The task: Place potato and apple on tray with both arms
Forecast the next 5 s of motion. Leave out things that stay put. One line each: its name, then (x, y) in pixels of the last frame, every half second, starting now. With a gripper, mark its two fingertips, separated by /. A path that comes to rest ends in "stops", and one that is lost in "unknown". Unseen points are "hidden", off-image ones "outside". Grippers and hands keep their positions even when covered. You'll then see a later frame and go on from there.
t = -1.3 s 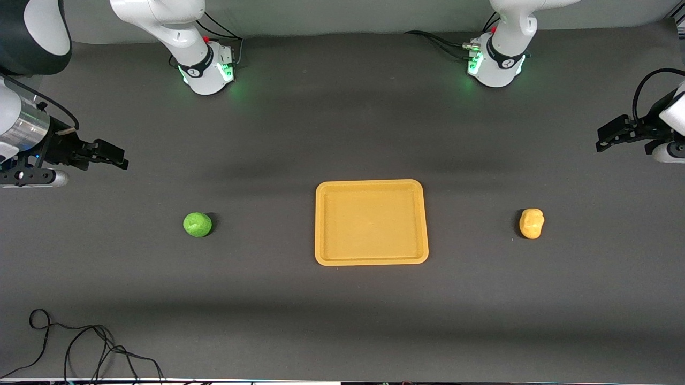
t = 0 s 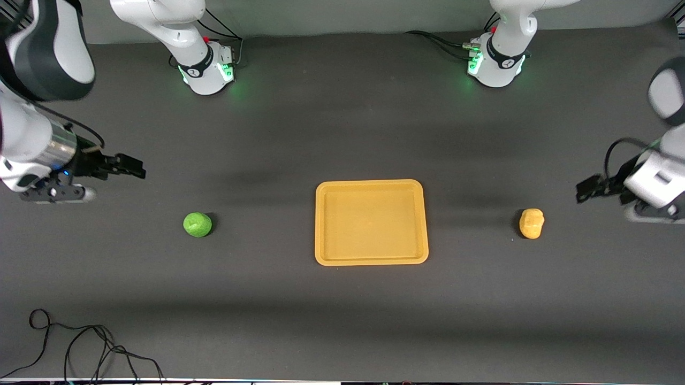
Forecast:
green apple: (197, 225) (197, 225) (197, 225) (197, 225) (196, 225) (193, 226) (209, 225) (226, 224) (243, 224) (299, 228) (336, 226)
yellow potato: (531, 224) (531, 224) (531, 224) (531, 224) (531, 217) (486, 197) hidden hidden hidden (402, 206) (402, 206)
robot's left gripper: (580, 199)/(620, 200) (544, 231)/(577, 232) (519, 227)/(548, 229) (516, 226)/(541, 228) (521, 221)/(540, 222) (477, 203)/(497, 202) (412, 204)/(431, 201) (399, 211)/(416, 208) (395, 212)/(416, 208) (422, 217)/(452, 211) (497, 188)/(534, 187)
robot's right gripper: (108, 177)/(143, 175) (146, 213)/(177, 211) (176, 219)/(203, 217) (183, 220)/(209, 219) (189, 221)/(210, 221) (186, 222)/(206, 221) (156, 212)/(179, 211) (169, 211)/(194, 210) (236, 216)/(260, 220) (293, 223)/(314, 231) (342, 214)/(360, 223)

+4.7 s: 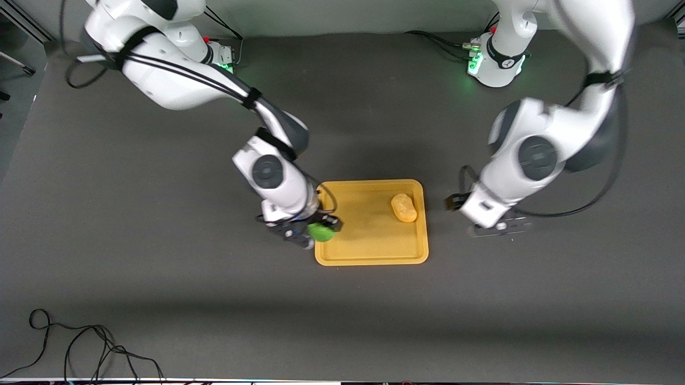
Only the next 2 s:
green apple: (322, 228) (346, 225) stops
robot's left gripper: (458, 206)/(492, 203) (524, 182)/(562, 182) (577, 170)/(619, 172) (588, 168)/(632, 172) (578, 171)/(621, 177)
robot's right gripper: (318, 220)/(338, 228) (344, 216)/(362, 227) (340, 214)/(363, 227) (284, 211)/(314, 222) (156, 209)/(190, 215)

